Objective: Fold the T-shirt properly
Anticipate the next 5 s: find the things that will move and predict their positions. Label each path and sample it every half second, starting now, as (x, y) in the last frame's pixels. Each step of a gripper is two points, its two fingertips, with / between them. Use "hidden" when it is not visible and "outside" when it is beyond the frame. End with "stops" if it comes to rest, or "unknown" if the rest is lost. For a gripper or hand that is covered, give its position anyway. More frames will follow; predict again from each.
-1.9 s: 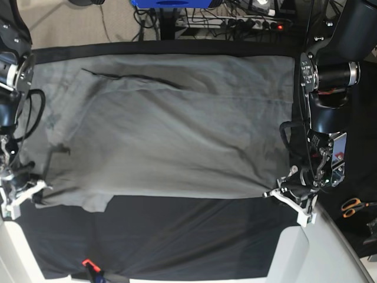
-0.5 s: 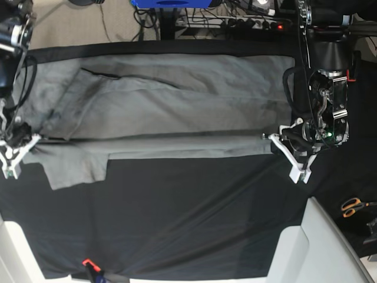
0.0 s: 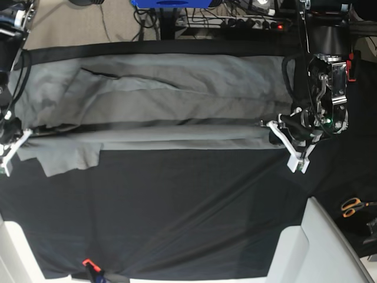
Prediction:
grey T-shirt: (152, 106) (152, 103) (152, 102) (152, 101) stops
robot's left gripper: (273, 141)/(272, 141) (279, 133)/(278, 133) (278, 123)/(277, 123) (277, 118)/(277, 118) (276, 109)/(275, 108) (274, 104)/(273, 104) (266, 100)/(265, 100) (263, 99)/(262, 99) stops
robot's right gripper: (20, 146)/(20, 146) (26, 134)/(26, 134) (32, 121)/(31, 121) (33, 115)/(32, 115) (32, 114)/(32, 114) (33, 114)/(32, 114) (33, 122)/(13, 123) (63, 162)/(44, 164) (58, 160)/(50, 160) (48, 155)/(47, 155) (43, 150)/(41, 150)

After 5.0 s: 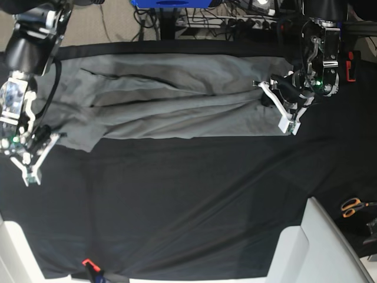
robot's left gripper: (262, 99)/(261, 99) (262, 99)/(262, 99) (262, 99)/(262, 99) (263, 96)/(262, 95) (295, 116)/(265, 108) (318, 92)/(291, 88) (296, 88)/(272, 89) (280, 93)/(271, 93) (294, 105)/(293, 105) (300, 111)/(298, 111) (229, 109)/(226, 108)
robot's right gripper: (43, 150)/(41, 150) (44, 119)/(43, 119) (47, 105)/(46, 105) (41, 114)/(26, 114) (37, 115)/(22, 114) (39, 114)/(25, 114) (51, 103)/(36, 103) stops

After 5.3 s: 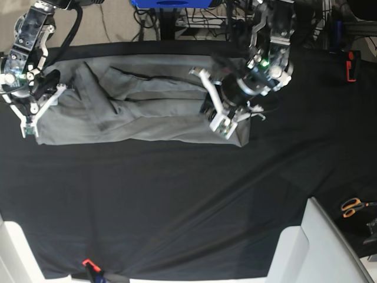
robot's left gripper: (204, 112)/(201, 110) (176, 106)/(174, 105) (169, 114)/(161, 109) (146, 127)/(119, 102) (196, 112)/(196, 112) (197, 102)/(197, 102) (176, 128)/(176, 128) (169, 146)/(169, 146) (307, 97)/(307, 97) (310, 80)/(310, 80) (310, 79)/(310, 79)
robot's right gripper: (50, 105)/(36, 106) (50, 105)/(36, 106) (50, 106)/(36, 106) (50, 106)/(36, 106) (49, 106)/(35, 107) (49, 109)/(35, 109) (49, 109)/(35, 109) (73, 110)/(58, 113) (158, 72)/(141, 82) (185, 57)/(162, 75) (182, 62)/(162, 77)

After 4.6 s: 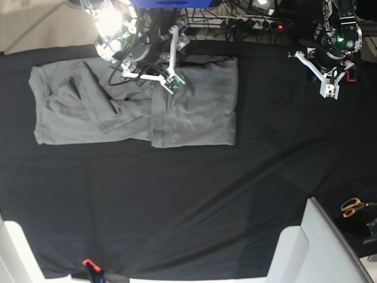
robot's left gripper: (310, 80)/(310, 80) (310, 77)/(310, 77) (310, 76)/(310, 76) (310, 76)/(310, 76) (309, 71)/(309, 71) stops
robot's right gripper: (186, 55)/(163, 73) (180, 70)/(159, 84) (171, 75)/(164, 80) (163, 70)/(160, 72) (165, 68)/(150, 77) (179, 63)/(160, 75) (177, 70)/(159, 81) (169, 72)/(167, 73) (158, 70)/(157, 71) (158, 64)/(153, 67) (158, 101)/(134, 109)

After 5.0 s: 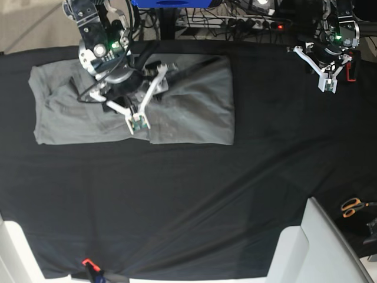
robot's left gripper: (309, 72)/(309, 72) (309, 72)/(309, 72) (309, 72)/(309, 72) (295, 99)/(295, 99) (203, 104)/(203, 104) (220, 77)/(220, 77) (228, 72)/(228, 72) (245, 75)/(245, 75) (306, 79)/(306, 79) (315, 80)/(315, 80) (315, 78)/(315, 78)
robot's right gripper: (158, 101)/(134, 109) (170, 91)/(146, 100) (169, 75)/(168, 75) (149, 97)/(148, 97) (77, 123)/(77, 123) (71, 124)/(71, 123) (72, 124)/(71, 124) (72, 129)/(71, 129) (33, 145)/(27, 141) (15, 123)/(2, 116) (44, 112)/(32, 103)

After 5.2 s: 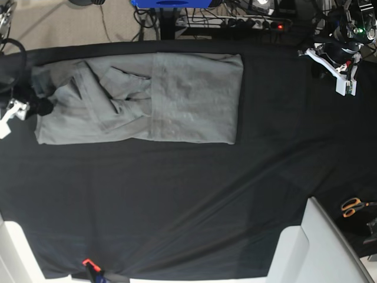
grey T-shirt: (138, 98) (138, 98) (138, 98) (138, 98) (138, 98) (146, 99) (162, 98) (170, 99) (176, 99) (179, 100) (181, 99)
robot's right gripper: (50, 110)/(39, 101) (60, 110)/(48, 103) (61, 111)/(49, 104) (64, 104)/(62, 103) (59, 109)/(57, 108) (63, 119)/(62, 119) (109, 118)/(107, 117) (143, 98)/(141, 97) (164, 111)/(161, 111) (182, 115)/(180, 115) (190, 108)/(188, 108)

